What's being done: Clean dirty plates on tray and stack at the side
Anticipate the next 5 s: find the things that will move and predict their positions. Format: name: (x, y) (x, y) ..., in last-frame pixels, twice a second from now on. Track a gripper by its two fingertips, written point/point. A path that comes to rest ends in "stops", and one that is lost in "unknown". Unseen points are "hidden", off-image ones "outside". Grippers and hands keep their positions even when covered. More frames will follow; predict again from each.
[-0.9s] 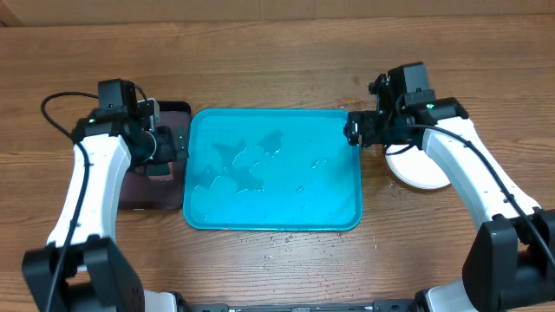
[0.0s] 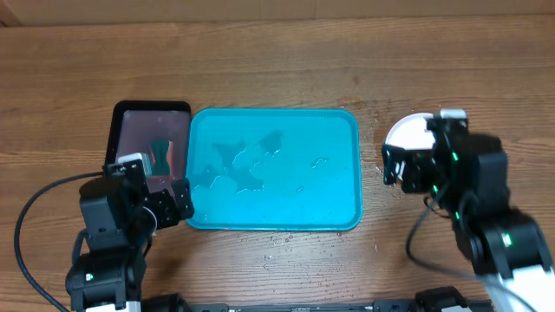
robot's left gripper: (142, 191)/(186, 181) (144, 194)/(187, 182) (146, 194)/(188, 183) (146, 195)/(189, 183) (146, 195)/(189, 183) (146, 195)/(188, 183) (146, 195)/(188, 183) (145, 196)/(188, 184) (160, 177)/(205, 181) (164, 178)/(211, 186) (165, 179)/(211, 187)
robot's right gripper: (384, 150)/(432, 149) (389, 155)/(438, 153) (388, 144)/(436, 142) (402, 156)/(450, 150) (405, 169)/(452, 164) (394, 177)/(439, 173) stops

